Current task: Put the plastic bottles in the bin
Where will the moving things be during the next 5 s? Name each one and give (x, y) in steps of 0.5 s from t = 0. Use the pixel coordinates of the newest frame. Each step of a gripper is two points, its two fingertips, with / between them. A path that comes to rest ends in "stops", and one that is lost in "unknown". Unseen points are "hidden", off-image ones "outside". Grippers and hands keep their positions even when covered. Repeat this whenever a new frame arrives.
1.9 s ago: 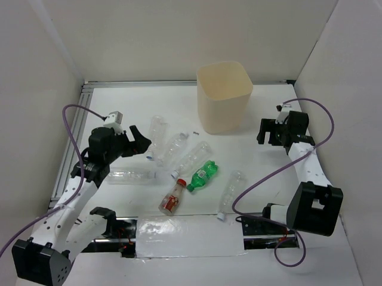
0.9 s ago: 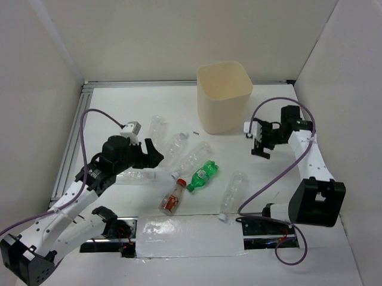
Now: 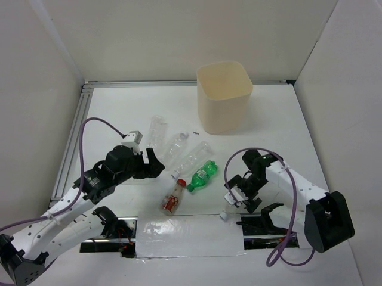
clear plastic bottle: (233, 195) (231, 178) (207, 104) (221, 70) hidden hidden hidden hidden hidden hidden hidden
red-capped bottle with red label: (173, 197) (173, 197) (173, 197) (174, 197) (175, 197) (204, 123) (223, 67) (230, 95) (225, 98) (221, 100) (221, 100)
green plastic bottle: (203, 175) (203, 175) (203, 175) (203, 175) (206, 178) (205, 178) (203, 176) (203, 176) (197, 175) (193, 169) (186, 138)
clear plastic bottle: (192, 160) (192, 160) (192, 160) (192, 160) (192, 160) (192, 160) (192, 160) (192, 160) (189, 158) (185, 155) (184, 154)
robot's left gripper: (147, 166)/(164, 166) (151, 168)/(166, 168) (168, 182)/(182, 190) (171, 196)/(185, 205) (174, 200)/(178, 202) (202, 132)/(209, 136) (219, 72)/(226, 73) (210, 72)/(230, 77) (137, 153)/(157, 152) (135, 177)/(154, 170) (154, 154)/(172, 153)
robot's right gripper: (244, 208)/(229, 192) (230, 192)/(222, 183) (198, 113)/(199, 96) (208, 71)/(217, 59) (221, 71)/(225, 66) (248, 111)/(259, 96) (243, 149)/(248, 134) (224, 175)/(219, 154) (203, 176)/(194, 166) (206, 182)/(195, 173) (200, 100)/(204, 83)

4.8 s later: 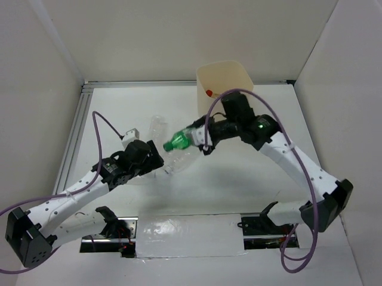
clear plastic bottle: (155, 137) (155, 137) (155, 137) (157, 130) (181, 90) (216, 70) (225, 86) (213, 98) stops
clear plastic bottle: (172, 149) (171, 149) (171, 148) (171, 150) (173, 151) (176, 152) (178, 152) (180, 151) (176, 146) (173, 143) (172, 143)
clear plastic bottle: (184, 154) (184, 154) (184, 154) (188, 157) (194, 162) (199, 166) (202, 168) (202, 168) (202, 166) (209, 128) (214, 93)
robot's left gripper: (144, 167)/(162, 160) (156, 139)/(174, 142) (151, 122)/(169, 125) (152, 131)/(157, 132) (175, 84)/(185, 85) (223, 64)/(233, 66) (218, 64)/(238, 67) (162, 95)/(184, 96) (140, 155)/(160, 151) (150, 142)/(167, 135) (161, 141)/(179, 137)
robot's right gripper: (192, 143)/(187, 128) (216, 76)/(225, 65) (230, 75)/(243, 63) (245, 90)/(255, 75) (242, 113)/(250, 99) (238, 132)/(242, 123) (231, 150)/(234, 130) (217, 171)/(207, 155) (204, 167)/(199, 160) (212, 133)/(210, 121) (210, 83)/(215, 71)

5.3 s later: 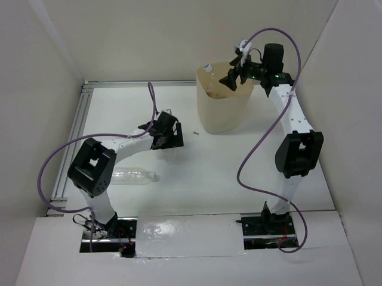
clear plastic bottle: (173, 143) (182, 124) (211, 69) (224, 67) (226, 81) (226, 86) stops
clear plastic bottle: (217, 83) (215, 96) stops
clear plastic bottle: (130, 176) (130, 176) (130, 176) (130, 176) (130, 176) (130, 176) (133, 152) (165, 86) (225, 52) (215, 85) (216, 94)
robot's left gripper: (163, 146)/(180, 144) (173, 137)/(182, 137) (208, 68)/(216, 69) (217, 67)/(238, 70) (142, 93)/(166, 96) (108, 129)/(128, 131) (109, 133)/(129, 138) (123, 133)/(139, 147) (149, 145)/(166, 154) (154, 149)/(171, 156) (158, 148)/(175, 154)
robot's right gripper: (219, 81)/(228, 64) (252, 75)/(263, 64) (258, 122)/(261, 119) (244, 156)/(250, 136) (191, 186)/(185, 166) (135, 180)/(135, 161) (133, 185)/(132, 176) (161, 79)/(167, 67) (219, 66)/(227, 58) (220, 78)/(233, 67) (246, 102)/(268, 94)

